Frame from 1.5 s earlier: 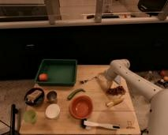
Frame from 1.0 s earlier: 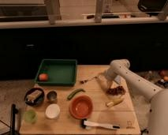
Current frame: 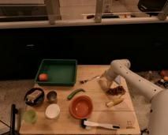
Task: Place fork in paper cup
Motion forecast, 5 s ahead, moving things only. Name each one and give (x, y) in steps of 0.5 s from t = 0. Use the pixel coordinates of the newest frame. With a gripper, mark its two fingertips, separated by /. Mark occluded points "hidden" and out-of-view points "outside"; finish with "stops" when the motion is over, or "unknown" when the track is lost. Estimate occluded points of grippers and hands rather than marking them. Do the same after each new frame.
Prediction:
metal fork: (90, 79) (90, 79) (90, 79) (90, 79) (90, 79) (90, 80) (90, 80) (91, 81) (88, 83) (86, 84) (84, 85)
robot's right gripper: (106, 88)/(100, 78) (104, 88)/(96, 75) (98, 86)/(89, 74) (96, 87)/(86, 76) (94, 88)/(85, 78) (91, 86)/(88, 82) (90, 84)/(89, 83) (90, 84)/(89, 83) (90, 82)/(90, 81) (90, 81)/(90, 80) (89, 80)/(88, 79)

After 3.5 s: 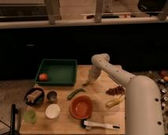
metal fork: (91, 81) (88, 83) (86, 84) (84, 85) (81, 87) (79, 88) (77, 89) (74, 90) (72, 92) (70, 93) (67, 94)
robot's right gripper: (90, 84)/(89, 83) (90, 82)/(90, 81) (90, 81)/(90, 80) (89, 80)/(88, 79) (87, 80)/(86, 79) (85, 80)/(84, 79) (83, 81)/(82, 81) (81, 83)/(80, 82) (78, 85)/(77, 85) (75, 89)/(74, 88) (68, 92)/(67, 92)

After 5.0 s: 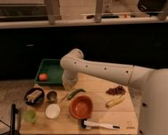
metal fork: (67, 94) (66, 96) (65, 98) (64, 100) (62, 102) (61, 104) (60, 106) (59, 108) (57, 109) (56, 111) (55, 113)
robot's right gripper: (68, 92)/(67, 92) (61, 96)/(60, 96) (56, 100)/(55, 100) (55, 103)/(54, 103) (55, 105)/(53, 105) (54, 107)/(52, 107) (53, 108)/(52, 108) (54, 109)/(52, 109) (54, 110)/(53, 110) stops

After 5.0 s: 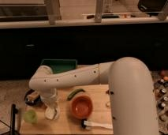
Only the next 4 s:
robot's right gripper: (55, 111)/(54, 111) (55, 111)/(54, 111) (55, 111)/(54, 111) (56, 111)/(54, 111) (56, 111)/(55, 111) (56, 110)/(55, 111) (57, 110)/(55, 111) (55, 112)/(54, 112) (52, 113)/(51, 114)

